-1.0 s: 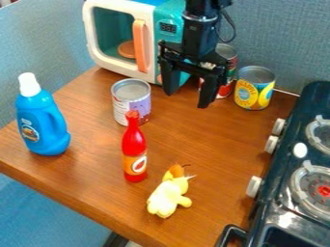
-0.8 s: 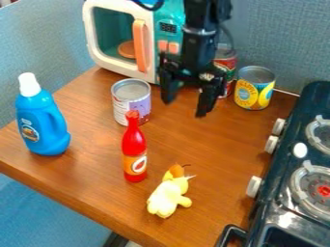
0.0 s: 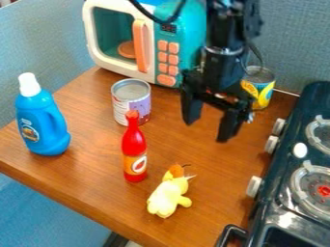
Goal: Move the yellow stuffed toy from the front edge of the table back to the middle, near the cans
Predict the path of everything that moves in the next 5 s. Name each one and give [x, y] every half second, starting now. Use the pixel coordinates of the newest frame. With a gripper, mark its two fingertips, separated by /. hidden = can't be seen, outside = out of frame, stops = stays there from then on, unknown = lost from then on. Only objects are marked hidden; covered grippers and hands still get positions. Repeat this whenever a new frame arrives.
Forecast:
yellow stuffed toy: [169, 193] [169, 193] [169, 193] [169, 193] [169, 193] [169, 193] [170, 194] [170, 194] [174, 177] [184, 134] [183, 110]
black robot gripper: [189, 124]/[222, 141] [191, 161]/[225, 184] [177, 167]/[211, 193] [161, 172]/[195, 199] [156, 180]/[190, 207] [159, 184]/[189, 209] [160, 190]/[185, 210] [160, 196]/[180, 211] [165, 183]/[181, 194] [175, 140]/[190, 149] [175, 115]/[188, 122]

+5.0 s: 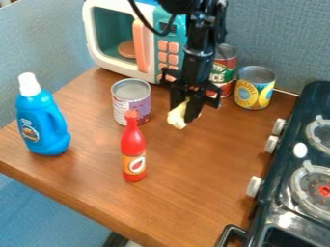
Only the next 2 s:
yellow stuffed toy: [183, 110] [187, 125] [191, 125] stops
black robot gripper: [175, 115]/[188, 122] [178, 130]/[192, 137] [174, 126]/[197, 135] [160, 107]/[193, 118] [146, 96]/[180, 108]

